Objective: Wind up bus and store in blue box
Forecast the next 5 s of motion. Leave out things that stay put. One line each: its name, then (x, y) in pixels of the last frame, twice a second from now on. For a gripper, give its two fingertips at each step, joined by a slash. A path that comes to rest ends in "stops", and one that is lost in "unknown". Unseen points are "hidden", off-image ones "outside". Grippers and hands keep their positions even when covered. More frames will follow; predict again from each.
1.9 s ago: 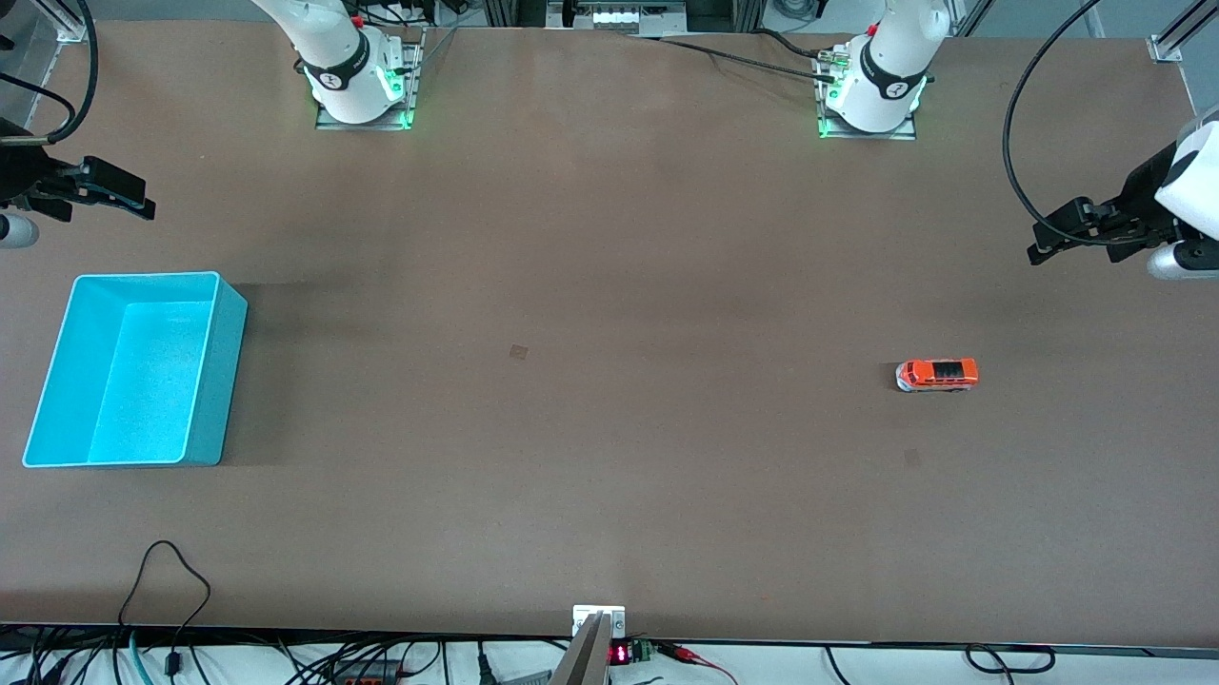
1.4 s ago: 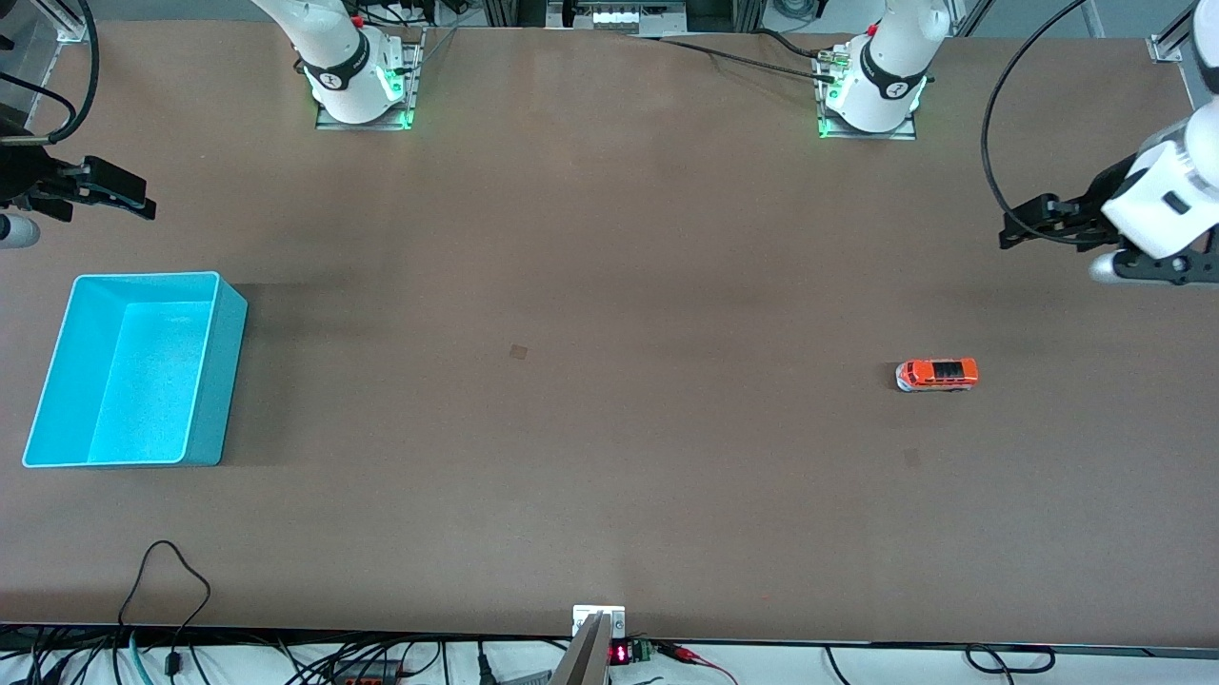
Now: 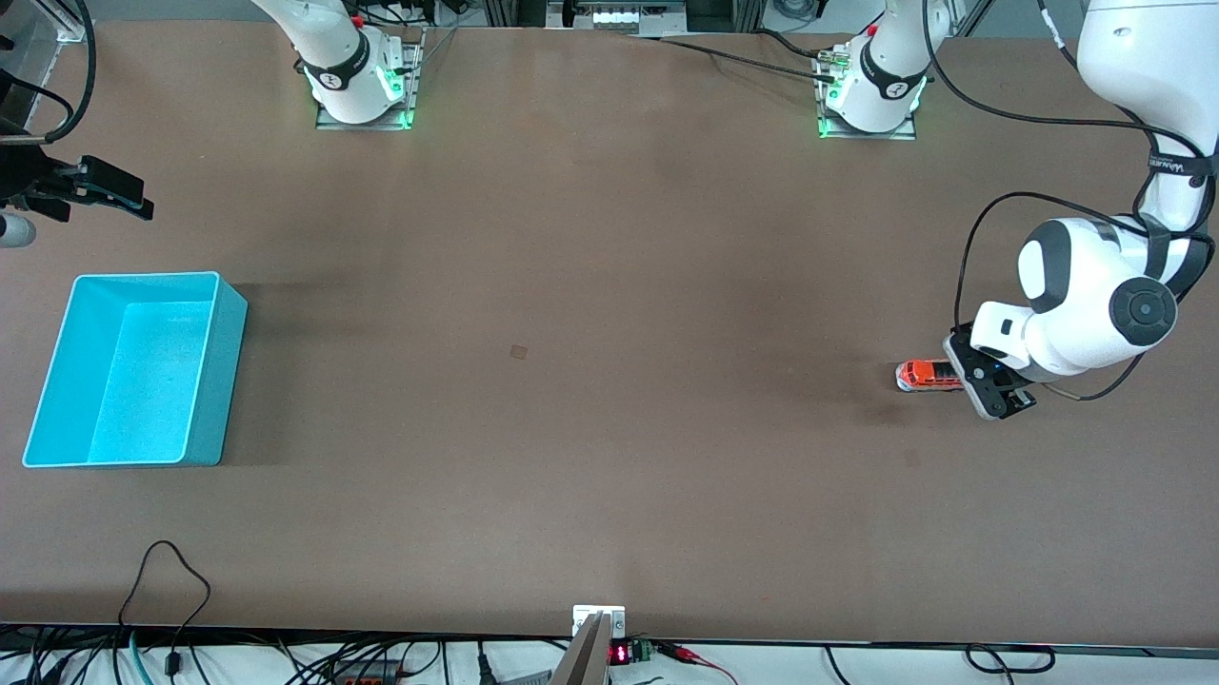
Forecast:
orange toy bus: (937, 375) (937, 375) (937, 375) (937, 375) (937, 375) (939, 376) (944, 379) (948, 379) (974, 377) (1014, 375) (971, 372)
robot's left gripper: (950, 353)/(977, 401) (937, 354)/(955, 402) (936, 353)/(951, 401) (935, 351)/(948, 396) (934, 357)/(945, 393) (938, 365)/(946, 390) (944, 365)/(952, 390) (944, 365)/(952, 390) (974, 364)/(982, 389) (1021, 363)/(1028, 387) (1005, 345)/(1012, 386)

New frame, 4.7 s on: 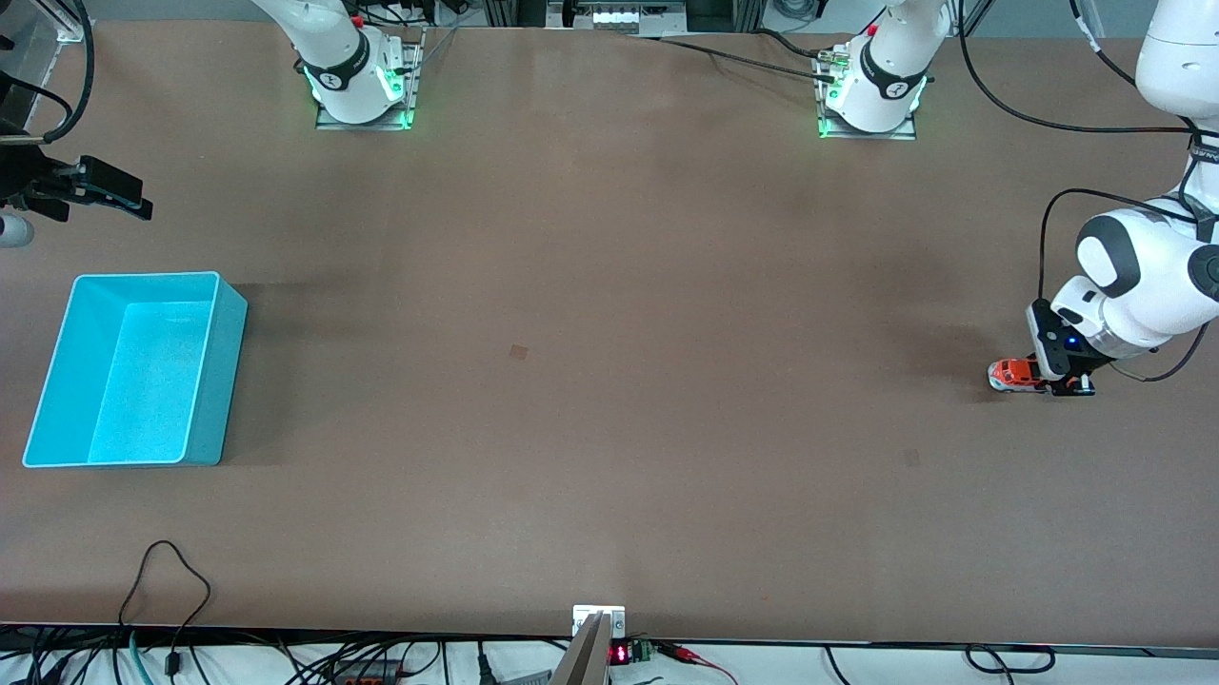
orange toy bus: (1029, 375) (944, 371) (859, 368) (685, 366) (469, 363) (341, 361) (276, 360) stops
robot's left gripper: (1030, 362)/(1037, 387) (1002, 342)/(1009, 390) (1003, 335)/(1006, 386) (965, 348)/(982, 401) (962, 368)/(1007, 414) (999, 369)/(1069, 383) (1094, 354)/(1165, 350) (1069, 299)/(1143, 294) (1075, 294)/(1148, 287) (1069, 288)/(1142, 283) (1061, 288)/(1135, 286)
robot's right gripper: (70, 214)/(146, 213) (70, 214)/(146, 213) (70, 214)/(146, 213) (70, 214)/(146, 213) (70, 214)/(146, 213) (73, 216)/(149, 214) (94, 227)/(167, 225) (181, 253)/(247, 242) (237, 300)/(290, 269) (259, 340)/(280, 288) (269, 347)/(276, 298)

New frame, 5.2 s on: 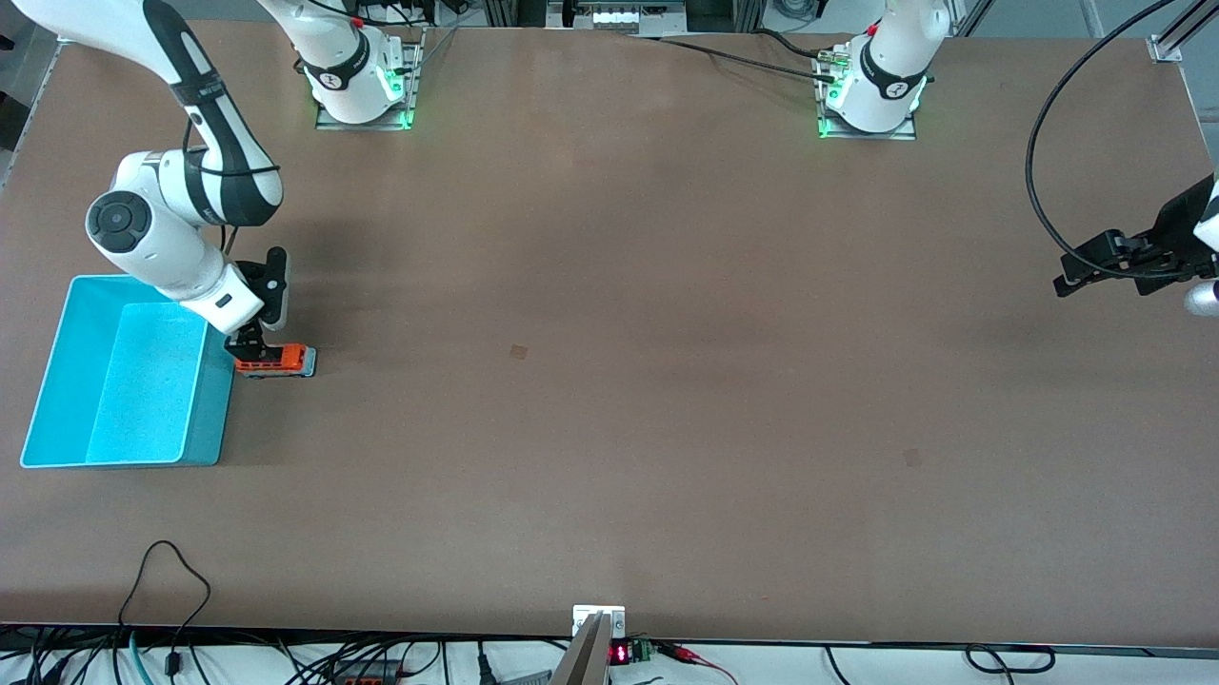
orange toy bus: (276, 360) (276, 360) (276, 360) (281, 353) (264, 325) (175, 324) (148, 329) (156, 335) (163, 341) stops
robot's left gripper: (1061, 288)/(1135, 288) (1074, 286)/(1149, 284) (1058, 276)/(1135, 277) (1053, 272)/(1131, 274) (1056, 271)/(1133, 273) (1061, 270)/(1138, 270) stops
robot's right gripper: (267, 353)/(273, 306) (280, 374)/(285, 328) (284, 382)/(290, 342) (282, 373)/(293, 348) (271, 341)/(299, 324) (146, 339)/(180, 332) (131, 359)/(162, 354) (145, 360)/(179, 355) (93, 371)/(151, 364) (24, 336)/(98, 322) (62, 254)/(140, 244)

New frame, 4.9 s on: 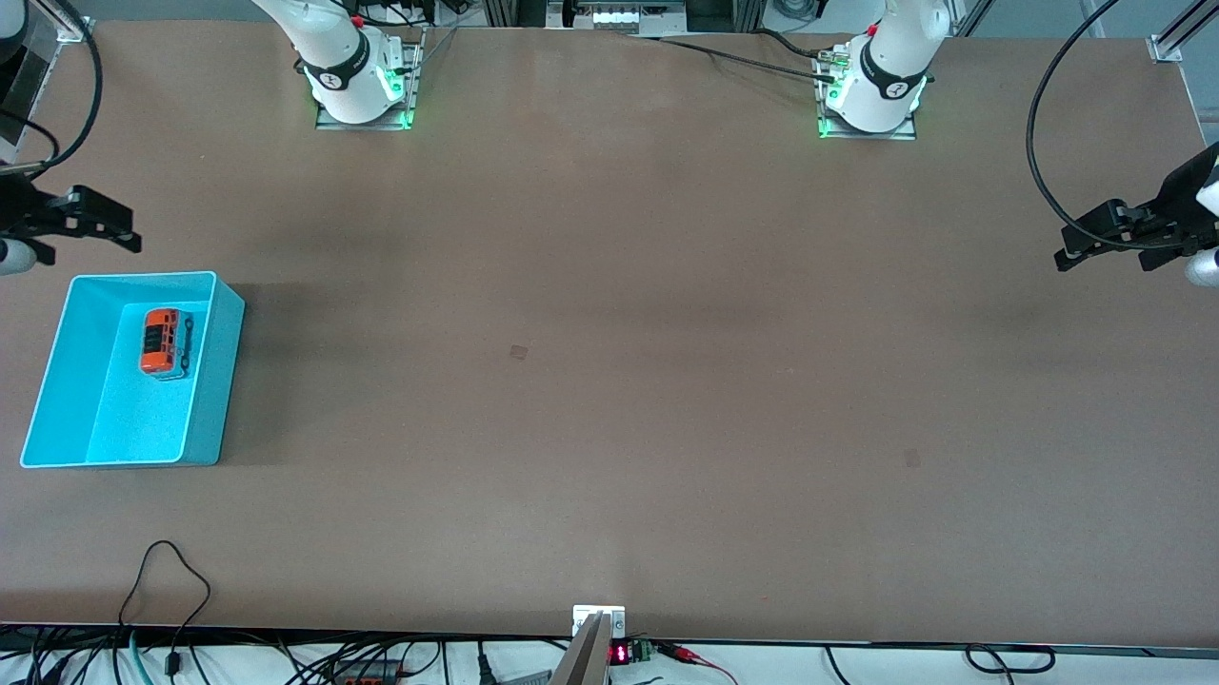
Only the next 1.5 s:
robot's right gripper: (54, 259)/(133, 248) (90, 249)/(167, 244) (90, 248)/(167, 243) (97, 233)/(172, 229)

